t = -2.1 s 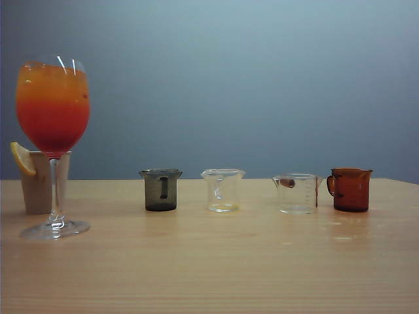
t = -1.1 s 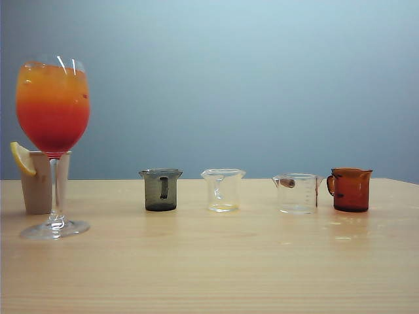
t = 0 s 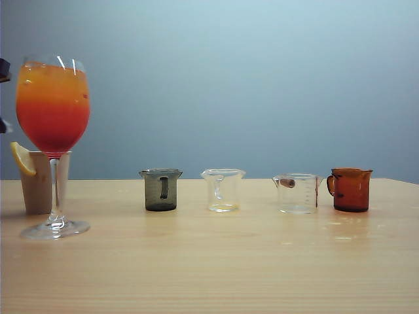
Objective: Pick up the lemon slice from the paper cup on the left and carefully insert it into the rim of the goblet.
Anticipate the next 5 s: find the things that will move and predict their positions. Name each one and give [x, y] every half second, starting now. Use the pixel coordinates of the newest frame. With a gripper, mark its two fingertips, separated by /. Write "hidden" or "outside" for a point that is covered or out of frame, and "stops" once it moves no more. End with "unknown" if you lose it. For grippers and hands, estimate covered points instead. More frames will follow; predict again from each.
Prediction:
yellow lemon slice: [23, 159] [23, 159] [23, 159] [23, 159] [23, 159] [25, 157] [31, 141] [20, 102] [14, 52] [24, 18] [29, 37]
goblet with orange-red drink: [54, 137] [56, 137] [62, 138] [64, 138] [65, 138] stops
robot's left gripper: outside/[3, 128] outside/[29, 142] outside/[29, 146] outside/[30, 150] outside/[30, 151] [13, 154]/[20, 153] [33, 134]/[36, 133] [23, 102]/[27, 102] [5, 33]/[8, 31] [19, 7]/[21, 6] [26, 27]/[28, 27]

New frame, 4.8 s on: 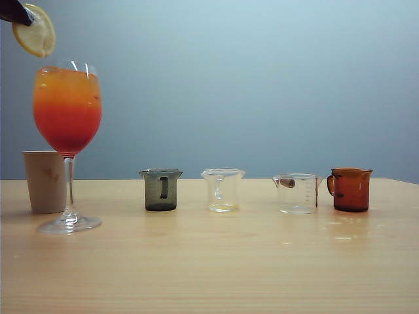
yellow lemon slice: [34, 31] [24, 42] [42, 6] [39, 36] [36, 43] [33, 46] [45, 34] [38, 46] [35, 49] [38, 61] [40, 68]
robot's left gripper: [29, 24]/[31, 23] [15, 43]/[17, 43] outside [33, 30]/[34, 29] [29, 36]/[30, 36] [20, 43]/[22, 43] [37, 28]/[39, 27] [28, 40]/[29, 39] [27, 41]/[28, 41] [32, 59]/[33, 58] [34, 61]/[36, 60]

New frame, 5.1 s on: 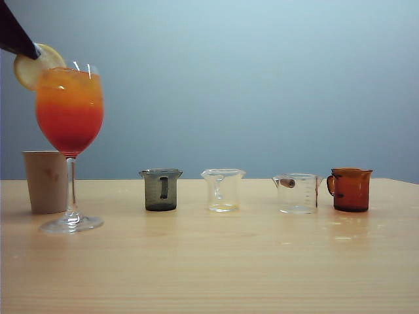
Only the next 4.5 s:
robot's left gripper: [34, 59]/[37, 58] [35, 50]/[42, 47] [20, 4]/[22, 3] outside outside outside outside outside outside outside
robot's right gripper: outside outside outside outside outside [388, 45]/[388, 45] [412, 112]/[412, 112] [418, 130]/outside outside outside

